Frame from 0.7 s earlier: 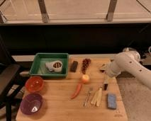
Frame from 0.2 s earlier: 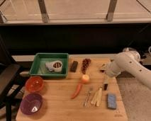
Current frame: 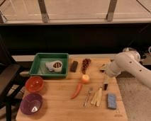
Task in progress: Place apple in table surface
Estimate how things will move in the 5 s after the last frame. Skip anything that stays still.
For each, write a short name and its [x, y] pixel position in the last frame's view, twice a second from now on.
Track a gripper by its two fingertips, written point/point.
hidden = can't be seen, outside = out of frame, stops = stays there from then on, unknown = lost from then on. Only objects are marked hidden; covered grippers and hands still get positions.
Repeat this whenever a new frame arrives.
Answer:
red and yellow apple: [85, 79] [85, 79] [85, 79] [85, 79] [85, 79] [85, 79] [85, 79] [86, 78] [84, 72] [81, 65] [77, 64]
robot's right gripper: [105, 84]/[100, 70] [105, 84]/[100, 70] [105, 84]/[100, 70] [105, 83]/[100, 70] [100, 83]/[94, 71] [94, 83]/[88, 71] [88, 84]/[82, 73] [86, 81]/[83, 76] [88, 75]/[87, 74] [81, 66]/[80, 65] [77, 65]/[77, 64]

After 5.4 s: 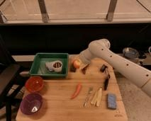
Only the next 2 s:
red and yellow apple: [77, 64] [75, 66] [75, 71] [76, 74] [76, 75]
robot's right gripper: [77, 65]/[77, 64] [76, 67]/[75, 66] [75, 71]/[74, 70] [76, 75]/[76, 74] [77, 79]/[75, 70]

